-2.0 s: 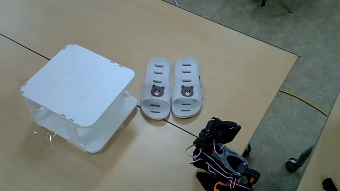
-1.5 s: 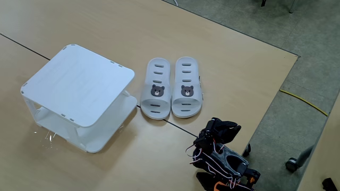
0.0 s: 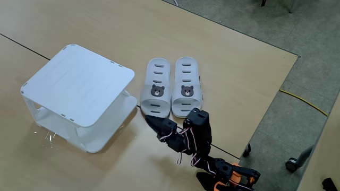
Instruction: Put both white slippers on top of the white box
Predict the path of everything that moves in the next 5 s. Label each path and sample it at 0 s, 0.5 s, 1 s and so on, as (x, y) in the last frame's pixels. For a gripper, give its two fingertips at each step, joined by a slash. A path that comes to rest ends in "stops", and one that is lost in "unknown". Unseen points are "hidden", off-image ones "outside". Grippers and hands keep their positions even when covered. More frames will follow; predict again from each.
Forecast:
white slipper with bear face: (156, 89) (156, 89) (156, 89) (156, 86) (157, 83) (164, 64) (168, 28) (117, 48) (69, 91) (63, 90) (63, 87)
black robot gripper: (145, 116)/(146, 120) (152, 103)/(151, 110) (159, 91)/(155, 101) (159, 82)/(157, 95) (157, 79)/(158, 90) (164, 57)/(164, 65) (170, 21)/(170, 30) (122, 41)/(125, 49) (77, 83)/(85, 91) (68, 82)/(75, 90) (66, 81)/(73, 89)

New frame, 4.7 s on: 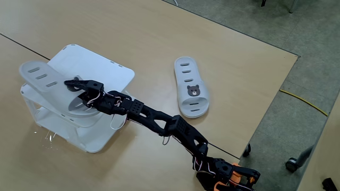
white slipper with bear face: (61, 90) (64, 87) (67, 92) stops
black robot gripper: (64, 82)/(72, 90) (67, 81)/(74, 90) (69, 84)/(76, 96) (73, 82)/(80, 98) (89, 73)/(92, 90) (113, 54)/(112, 66) (134, 29)/(132, 31) (149, 56)/(147, 60) (163, 84)/(163, 88) (178, 101)/(178, 106) (192, 101)/(192, 109)

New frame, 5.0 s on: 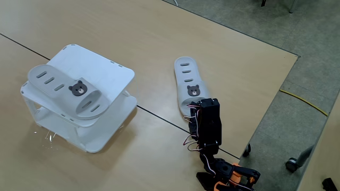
white slipper with bear face: (192, 88) (192, 88) (191, 88) (190, 89) (193, 70) (198, 44) (191, 30) (178, 23) (140, 38) (95, 59) (92, 59)
black robot gripper: (192, 101)/(192, 109) (194, 91)/(191, 105) (194, 83)/(191, 98) (193, 84)/(192, 94) (194, 61)/(193, 70) (197, 33)/(195, 41) (190, 19)/(189, 27) (177, 12)/(177, 21) (140, 27)/(143, 37) (98, 48)/(103, 58) (94, 49)/(99, 59)

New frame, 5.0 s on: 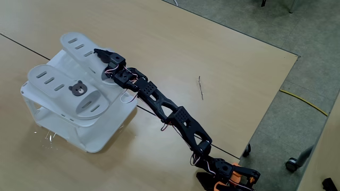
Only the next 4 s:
white slipper with bear face: (92, 59) (93, 62) (93, 65) stops
black robot gripper: (94, 49)/(99, 59) (93, 50)/(99, 64) (94, 53)/(99, 69) (99, 54)/(103, 69) (111, 47)/(112, 61) (130, 35)/(129, 44) (150, 23)/(147, 26) (187, 66)/(182, 67) (223, 109)/(219, 107)

